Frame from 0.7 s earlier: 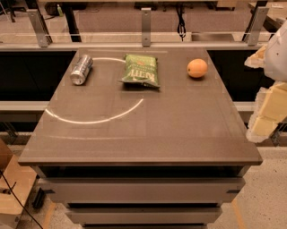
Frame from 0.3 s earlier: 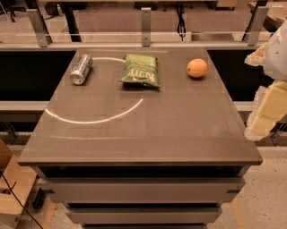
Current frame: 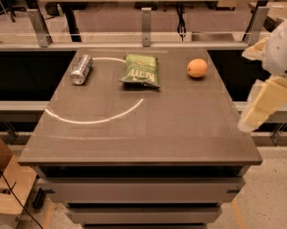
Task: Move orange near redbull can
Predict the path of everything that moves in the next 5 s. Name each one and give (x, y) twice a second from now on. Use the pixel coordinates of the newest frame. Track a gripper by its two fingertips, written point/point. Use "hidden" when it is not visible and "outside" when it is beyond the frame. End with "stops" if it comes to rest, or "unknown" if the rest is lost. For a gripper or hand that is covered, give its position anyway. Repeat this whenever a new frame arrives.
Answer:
robot gripper: (243, 127)/(243, 54) (233, 112)/(238, 44) (222, 103)/(234, 41) (210, 94)/(229, 38) (201, 86)/(222, 37) (197, 81)/(218, 38) (192, 79)/(215, 39) (185, 77)/(209, 41) (179, 75)/(204, 45) (180, 78)/(203, 51) (183, 79)/(204, 57)

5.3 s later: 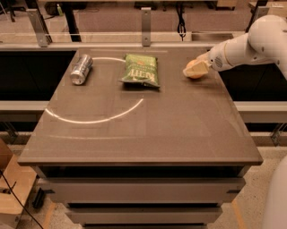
orange: (196, 69) (191, 66) (182, 54) (163, 32) (150, 27) (140, 31) (123, 40) (111, 57) (101, 71) (102, 73) (102, 73)
robot gripper: (186, 73)/(196, 59) (182, 69)/(192, 56) (173, 57)/(183, 44) (155, 36)/(164, 21) (142, 32)/(151, 16) (132, 35)/(140, 19) (115, 45)/(123, 29) (103, 61)/(112, 46) (93, 73)/(102, 60) (93, 76)/(103, 62) (92, 80)/(109, 59)

